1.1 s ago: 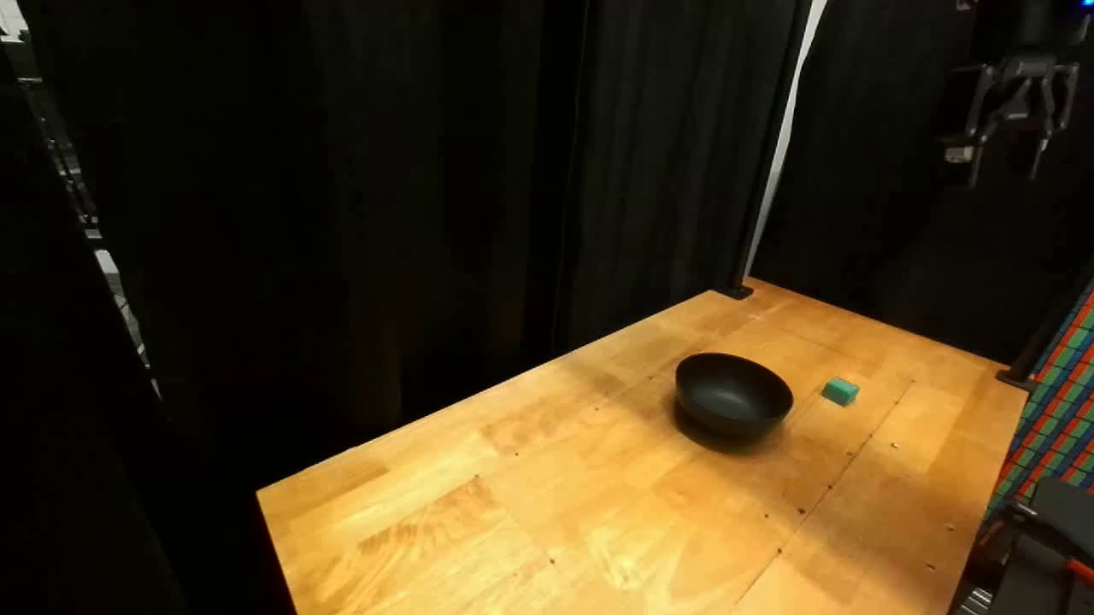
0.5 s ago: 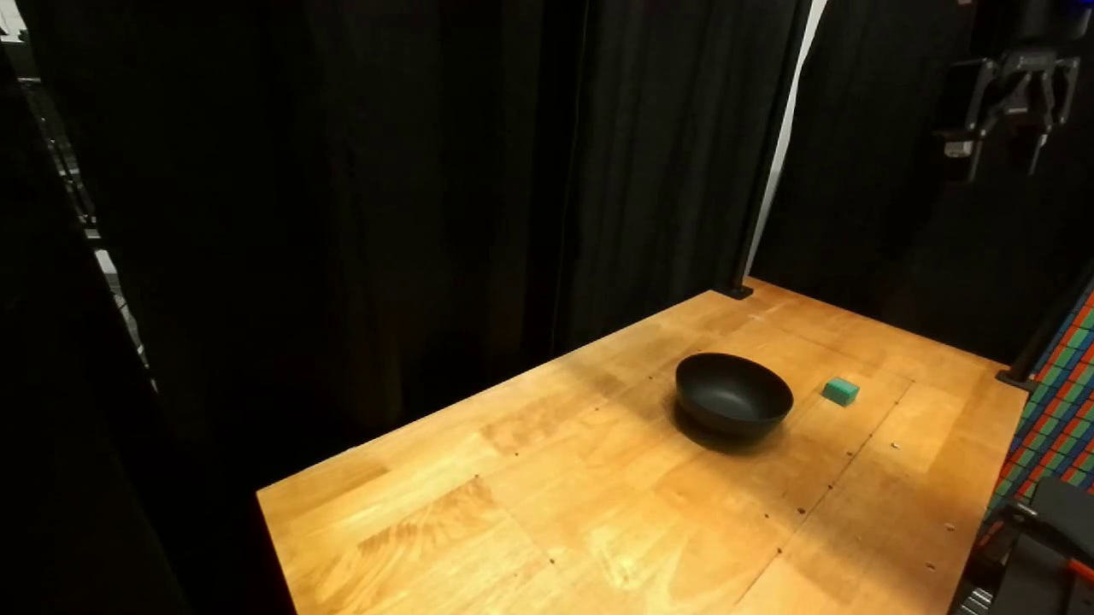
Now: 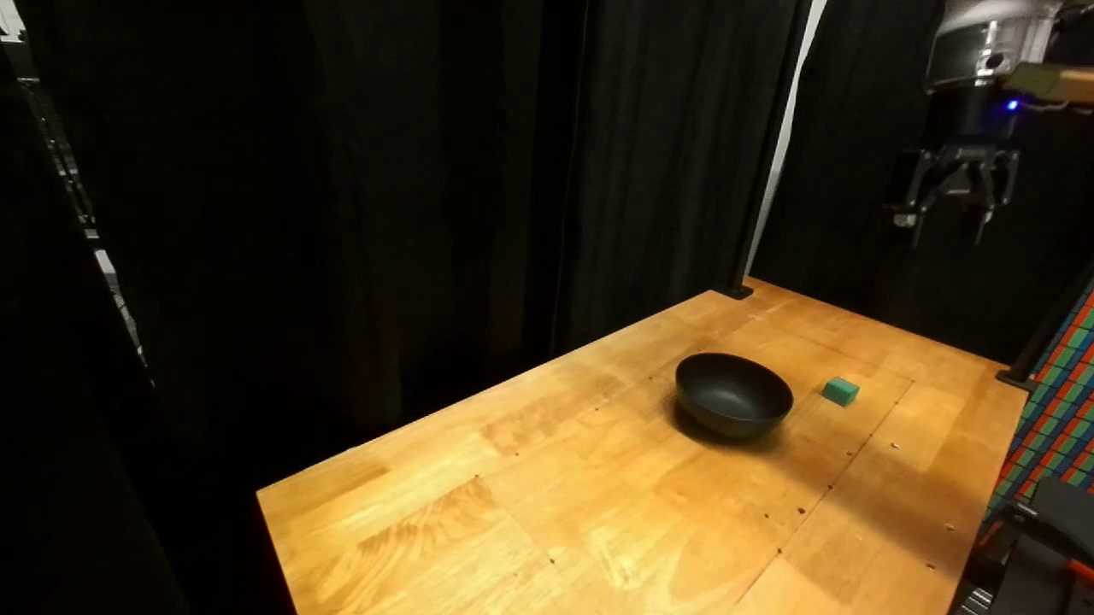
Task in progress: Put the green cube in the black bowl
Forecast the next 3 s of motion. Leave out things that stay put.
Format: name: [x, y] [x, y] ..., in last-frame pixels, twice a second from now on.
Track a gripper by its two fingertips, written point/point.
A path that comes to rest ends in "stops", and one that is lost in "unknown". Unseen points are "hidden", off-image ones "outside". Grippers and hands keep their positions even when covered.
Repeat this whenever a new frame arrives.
green cube: [839, 391] [839, 391] [839, 391] [839, 391] [839, 391] [839, 373] [807, 353]
gripper: [966, 244]/[910, 249] [918, 327]/[864, 330] [887, 371]/[835, 371] [870, 384]/[819, 383] [858, 394]/[819, 393] [858, 383]/[827, 382] [825, 352]/[793, 344]

